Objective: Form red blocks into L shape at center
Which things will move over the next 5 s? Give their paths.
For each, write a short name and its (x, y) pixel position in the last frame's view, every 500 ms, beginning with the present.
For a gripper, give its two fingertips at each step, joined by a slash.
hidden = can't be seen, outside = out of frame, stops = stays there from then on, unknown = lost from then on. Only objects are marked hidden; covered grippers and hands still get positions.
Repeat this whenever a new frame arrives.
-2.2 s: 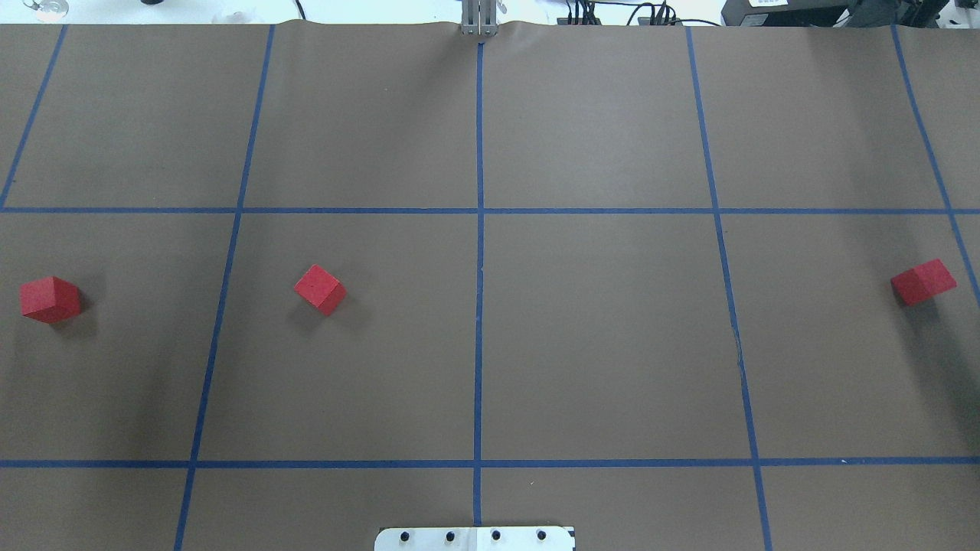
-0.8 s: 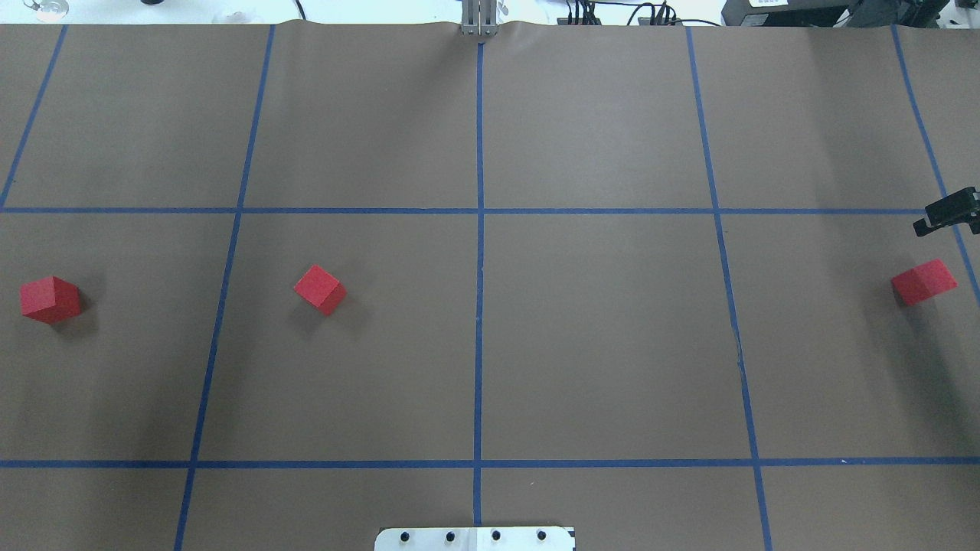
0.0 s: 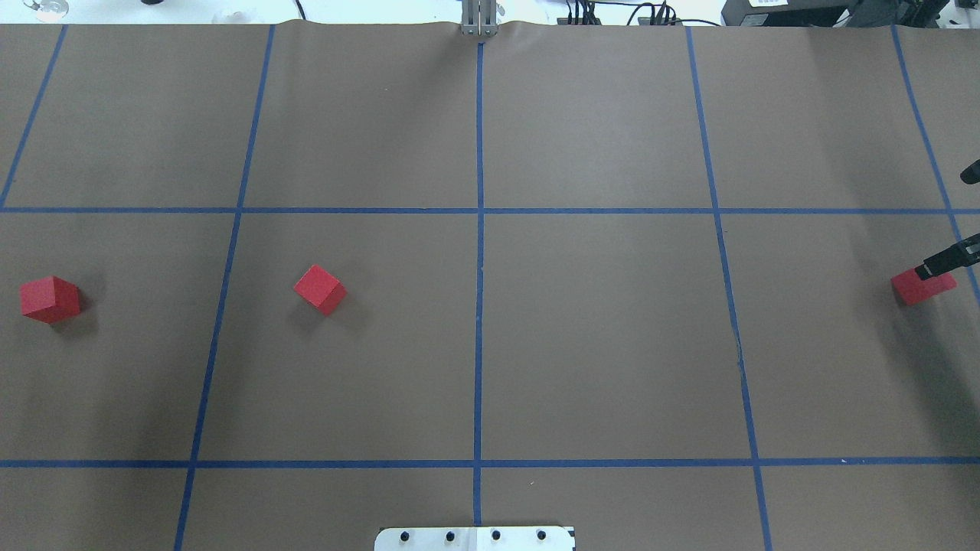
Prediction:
red block: (923, 282) (923, 282) (866, 264) (803, 245) (716, 234) (562, 277) (501, 293) (488, 299) (485, 304) stops
robot's left gripper: outside outside outside outside outside outside outside/(40, 223) (39, 233)/(93, 207) (119, 240)/(175, 211) (148, 244)/(203, 216) (196, 247)/(249, 213)
robot's right gripper: (922, 274)/(967, 256) (905, 289)/(947, 270) (904, 292)/(929, 280) (855, 251)/(881, 243) (694, 233)/(725, 234) (537, 275)/(571, 280) (477, 292)/(510, 297) (472, 300)/(504, 304) (470, 304)/(502, 308) (460, 305)/(511, 308) (462, 288)/(520, 293)

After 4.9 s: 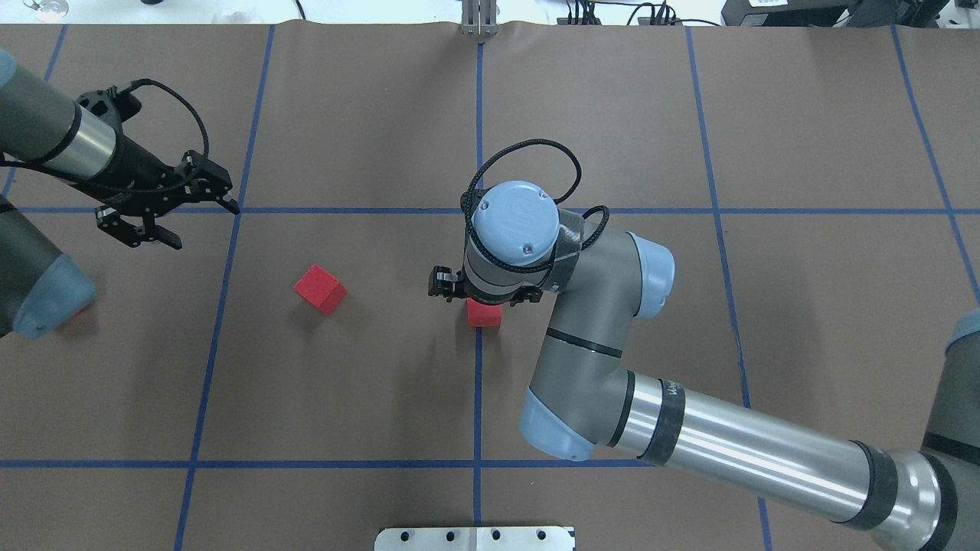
red block: (320, 289) (320, 289) (320, 289) (320, 289) (340, 280) (367, 268) (395, 255) (451, 243) (472, 257) (478, 267) (479, 271)
robot's left gripper: (183, 243)/(236, 212) (237, 281)/(286, 241) (271, 298)/(317, 261) (284, 298)/(329, 261) (293, 297)/(337, 263) (316, 287)/(342, 267) (379, 252)/(410, 239) (437, 236)/(469, 230) (460, 251)/(492, 249) (464, 259)/(495, 258) (464, 263)/(496, 261)
robot's right gripper: (455, 295)/(512, 299) (519, 269)/(577, 275) (542, 271)/(600, 276) (547, 274)/(605, 278) (548, 275)/(606, 279) (550, 273)/(608, 278) (569, 264)/(626, 270) (604, 251)/(660, 257) (614, 248)/(670, 254) stops

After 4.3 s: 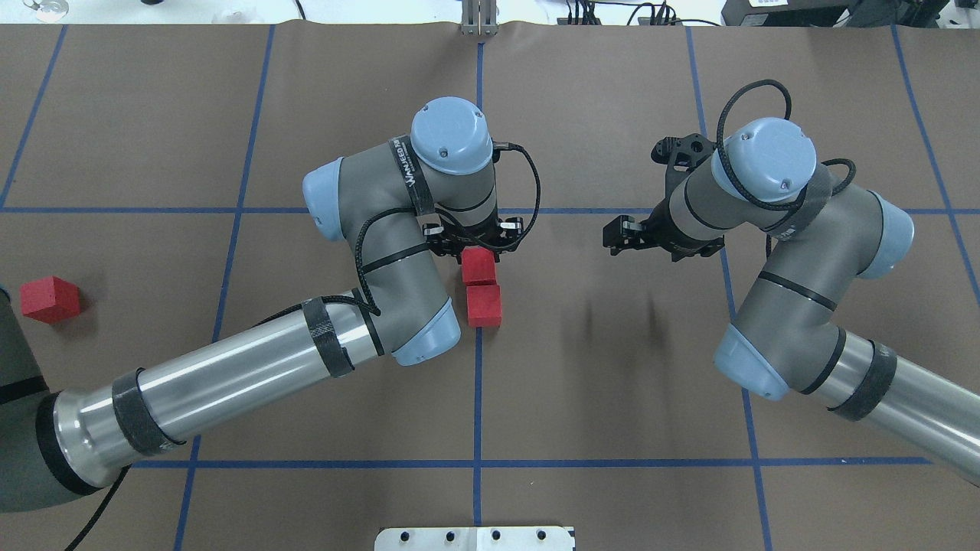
robot's left gripper: (464, 258)/(495, 256) (464, 261)/(495, 259) (465, 267)/(497, 266) (464, 268)/(496, 267) (463, 270)/(497, 269) (453, 262)/(510, 258) (369, 259)/(429, 253) (177, 274)/(238, 264) (39, 265)/(99, 257) outside/(56, 261) outside/(58, 260)

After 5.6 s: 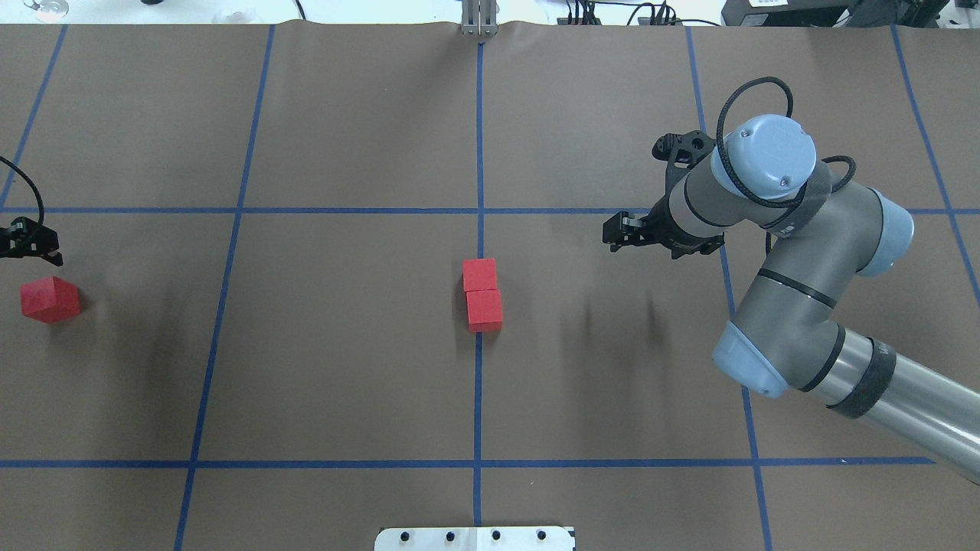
red block: (51, 300) (51, 300) (51, 300) (51, 300) (70, 293) (132, 248) (241, 253) (357, 260) (387, 265) (410, 270) (431, 273)
robot's left gripper: outside/(58, 262) (10, 286)/(69, 269) (20, 293)/(75, 277) (28, 298)/(73, 285) (58, 294)/(90, 284) (119, 244)/(153, 232) (225, 262)/(252, 237) (346, 276)/(362, 246) (395, 299)/(399, 269) (417, 302)/(418, 272) (425, 290)/(422, 261)

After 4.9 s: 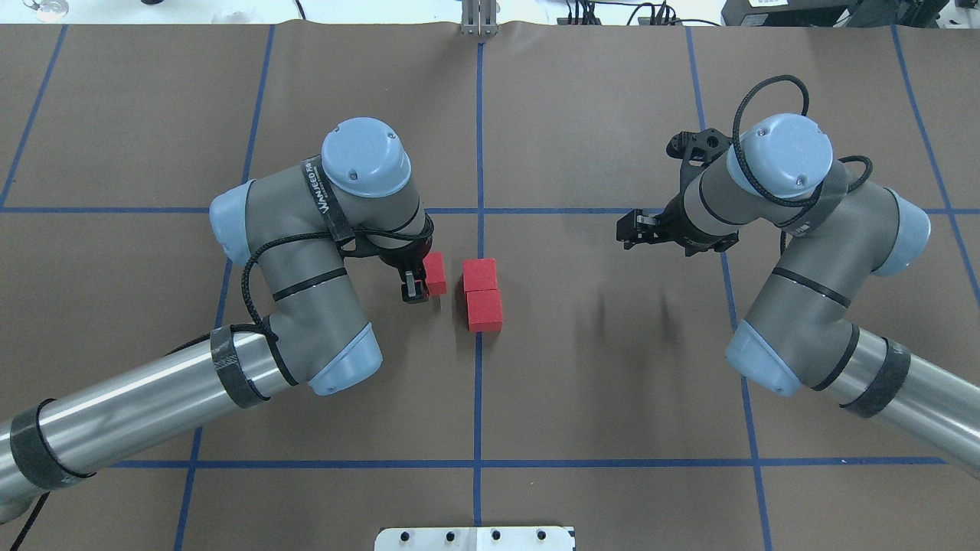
robot's left gripper: (423, 293)/(420, 263) (432, 286)/(428, 257) (434, 288)/(431, 259) (440, 296)/(437, 267) (441, 298)/(438, 269) (441, 298)/(438, 269) (443, 305)/(437, 258) (437, 306)/(432, 253) (423, 318)/(417, 265) (422, 329)/(417, 276) (427, 342)/(423, 289)

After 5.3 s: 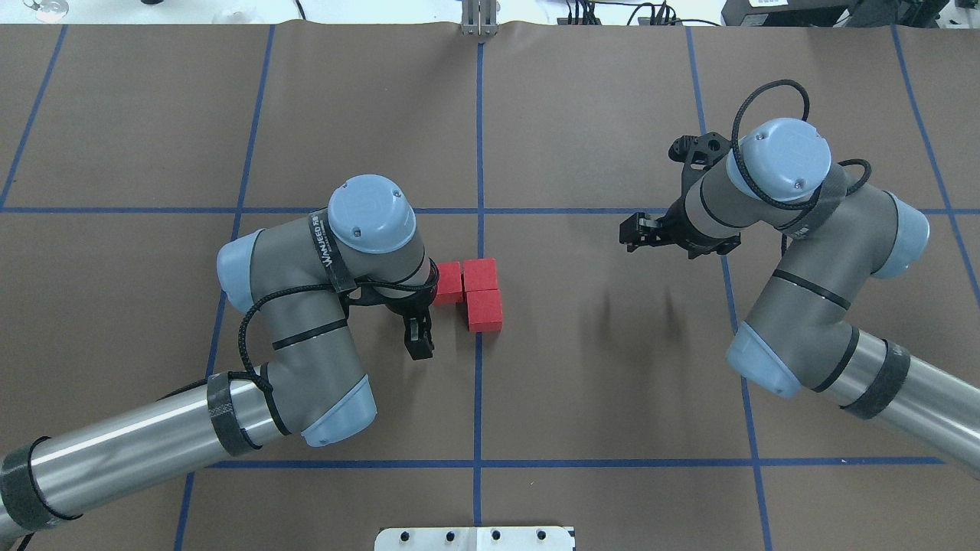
robot's left gripper: (428, 346)/(424, 293) (429, 349)/(426, 295) (430, 349)/(427, 296) (430, 349)/(427, 296) (430, 348)/(427, 295) (431, 348)/(428, 295) (427, 347)/(425, 293) (373, 352)/(381, 295) (224, 332)/(263, 278) (57, 270)/(118, 232) outside
robot's right gripper: (632, 246)/(688, 252) (632, 246)/(687, 252) (631, 246)/(687, 252) (631, 246)/(687, 252) (631, 245)/(687, 251) (631, 245)/(687, 251) (631, 245)/(687, 251) (647, 231)/(703, 237) (730, 198)/(787, 202) (861, 191)/(919, 187) (953, 185)/outside

